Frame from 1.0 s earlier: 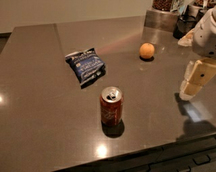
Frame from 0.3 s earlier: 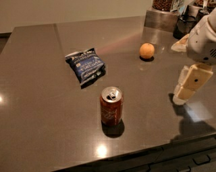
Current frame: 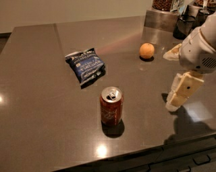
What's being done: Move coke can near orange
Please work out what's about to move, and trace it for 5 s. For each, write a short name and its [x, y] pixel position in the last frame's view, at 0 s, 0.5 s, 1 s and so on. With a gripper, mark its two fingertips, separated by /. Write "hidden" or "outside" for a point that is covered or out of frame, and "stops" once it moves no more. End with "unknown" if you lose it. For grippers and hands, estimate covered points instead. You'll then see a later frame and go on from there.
red coke can: [111, 106] [111, 106] [111, 106] [111, 106] [111, 106] [111, 104] [110, 102] [111, 100] [115, 97] [126, 75] [133, 58]
white gripper with yellow fingers: [164, 56]/[170, 108] [148, 69]/[156, 121] [132, 79]/[142, 130] [118, 80]/[129, 131] [111, 83]/[119, 127] [108, 88]/[112, 118] [108, 89]/[110, 112] [109, 88]/[110, 110] [113, 85]/[113, 107] [126, 64]/[125, 85] [134, 47]/[132, 66]

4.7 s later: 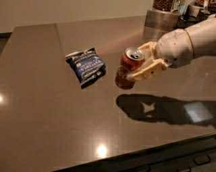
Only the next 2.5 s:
red coke can: [130, 68] [135, 53] [142, 49] [148, 51] [152, 54] [155, 54]
white gripper with yellow fingers: [130, 57]/[129, 78] [136, 42]/[134, 61] [142, 39]/[139, 55] [148, 42]/[145, 57] [153, 45]/[149, 59] [156, 46]/[151, 59]

